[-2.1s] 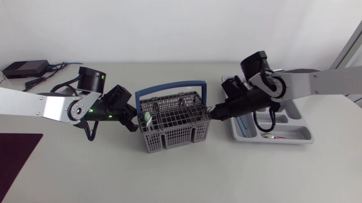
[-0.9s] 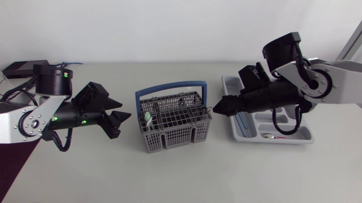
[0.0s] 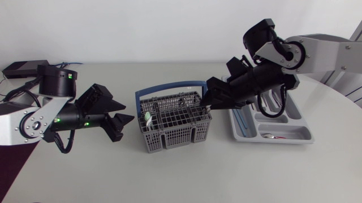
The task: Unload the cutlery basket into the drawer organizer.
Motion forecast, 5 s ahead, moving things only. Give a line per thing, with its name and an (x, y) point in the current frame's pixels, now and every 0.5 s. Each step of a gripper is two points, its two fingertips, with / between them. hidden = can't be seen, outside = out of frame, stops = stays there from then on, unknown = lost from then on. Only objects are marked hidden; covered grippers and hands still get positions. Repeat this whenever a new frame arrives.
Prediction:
metal spoon: (204, 115) (204, 115) (204, 115) (204, 115) (204, 115) (205, 114) (206, 112) (210, 102) (226, 91) (277, 105) (288, 126)
robot's right gripper: (200, 106)/(211, 109) (204, 98)/(214, 103) (203, 102)/(215, 109) (206, 110)/(217, 115) (206, 109)/(213, 112) (207, 111)/(209, 112) (207, 106)/(207, 106) (211, 95)/(211, 95) (223, 78)/(223, 78) (281, 101)/(281, 101) (287, 124)/(287, 124)

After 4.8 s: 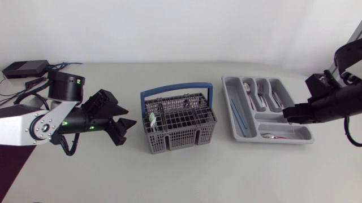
metal spoon: (292, 124) (281, 128) (280, 131) (279, 134) stops
robot's left gripper: (129, 116)/(138, 129) (128, 116)/(138, 129) (127, 116)/(137, 130) (127, 117)/(137, 133) (138, 118)/(151, 140) (143, 117)/(157, 139) (144, 113)/(161, 136) (147, 117)/(161, 134) (147, 119)/(157, 132) (150, 122)/(157, 131) (152, 123)/(156, 128)
robot's right gripper: (288, 121)/(288, 121) (276, 128)/(276, 128) (264, 137)/(276, 133) (256, 121)/(281, 116) (244, 119)/(269, 113) (244, 123)/(270, 117) (241, 124)/(267, 118) (241, 125)/(267, 120) (240, 126)/(265, 120) (240, 126)/(265, 120) (221, 130)/(242, 123)

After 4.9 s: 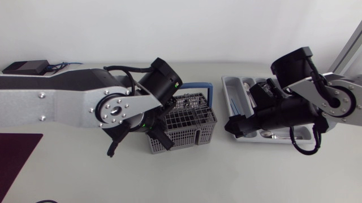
white plastic spoon: hidden hidden hidden hidden hidden hidden hidden hidden hidden (156, 113) (168, 103)
robot's left gripper: (152, 123)/(156, 129) (152, 123)/(155, 127) (150, 116)/(153, 119) (148, 115)/(156, 124) (147, 116)/(158, 128) (151, 121)/(158, 129) (152, 124)/(156, 128) (153, 123)/(155, 126) (150, 113)/(152, 116) (145, 94)/(148, 97) (162, 94)/(165, 96)
robot's right gripper: (224, 130)/(246, 123) (214, 137)/(232, 123) (196, 139)/(212, 118) (194, 143)/(209, 121) (190, 149)/(205, 125) (190, 150)/(204, 127) (190, 153)/(204, 129) (191, 156)/(205, 132) (190, 157)/(204, 132) (192, 153)/(206, 127) (201, 143)/(219, 115)

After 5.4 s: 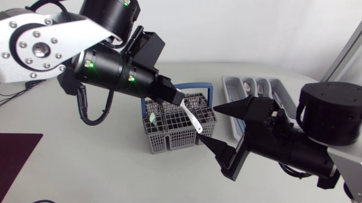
white plastic spoon: (188, 111) (190, 111) (192, 112) (194, 113) (195, 115) (195, 117) (218, 131) (253, 137) (271, 135) (281, 131) (282, 134)
robot's left gripper: (178, 100)/(180, 102) (183, 102)/(186, 103) (185, 106)/(188, 107) (186, 105)/(188, 106) (184, 104)/(191, 107) (171, 92)/(191, 99) (130, 56)/(153, 57) (130, 89)/(151, 102) (131, 109)/(150, 128) (138, 109)/(157, 128) (140, 108)/(159, 126)
robot's right gripper: (195, 136)/(214, 109) (190, 130)/(207, 109) (187, 117)/(200, 103) (188, 113)/(194, 107) (189, 114)/(191, 111) (192, 118)/(194, 115) (212, 134)/(213, 131) (247, 138)/(247, 136) (266, 133)/(266, 132) (277, 132)/(277, 131) (278, 134)/(276, 127)

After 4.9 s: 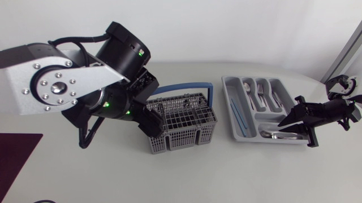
light green plastic spoon: hidden hidden hidden hidden hidden hidden hidden hidden (148, 107) (145, 99) (169, 93)
robot's left gripper: (140, 109)/(159, 127) (143, 107)/(162, 126) (146, 114)/(160, 128) (146, 117)/(156, 126) (149, 118)/(155, 124) (150, 120)/(154, 124) (151, 120)/(153, 122) (148, 112)/(150, 113) (140, 102)/(142, 104) (134, 90)/(137, 92) (155, 86)/(157, 88)
robot's right gripper: (278, 133)/(277, 128) (277, 131)/(276, 113) (266, 141)/(266, 117) (253, 160)/(253, 130) (251, 165)/(251, 133) (245, 173)/(244, 138) (218, 173)/(221, 137) (210, 174)/(213, 139) (201, 167)/(207, 133) (200, 154)/(210, 121) (190, 131)/(207, 98)

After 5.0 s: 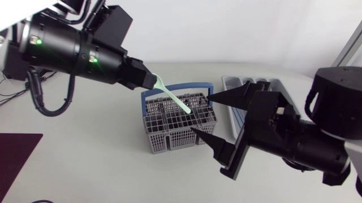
light green plastic spoon: (169, 93) (184, 103) (186, 104) (186, 105) (187, 107) (217, 118) (255, 131) (271, 134) (277, 126) (275, 132) (277, 136)
robot's left gripper: (155, 86)/(157, 88) (170, 97)/(173, 97) (172, 100)/(174, 100) (172, 100)/(174, 101) (171, 101)/(174, 102) (152, 85)/(173, 87) (122, 73)/(146, 78) (116, 88)/(140, 95) (113, 88)/(138, 96) (112, 93)/(136, 101) (106, 108)/(129, 117)
robot's right gripper: (190, 131)/(207, 98) (176, 121)/(191, 97) (175, 111)/(183, 99) (179, 107)/(183, 101) (180, 105)/(181, 104) (195, 115)/(196, 113) (250, 131)/(250, 129) (279, 131)/(279, 130) (276, 126)/(276, 125) (271, 135)/(270, 130) (262, 132)/(264, 110)

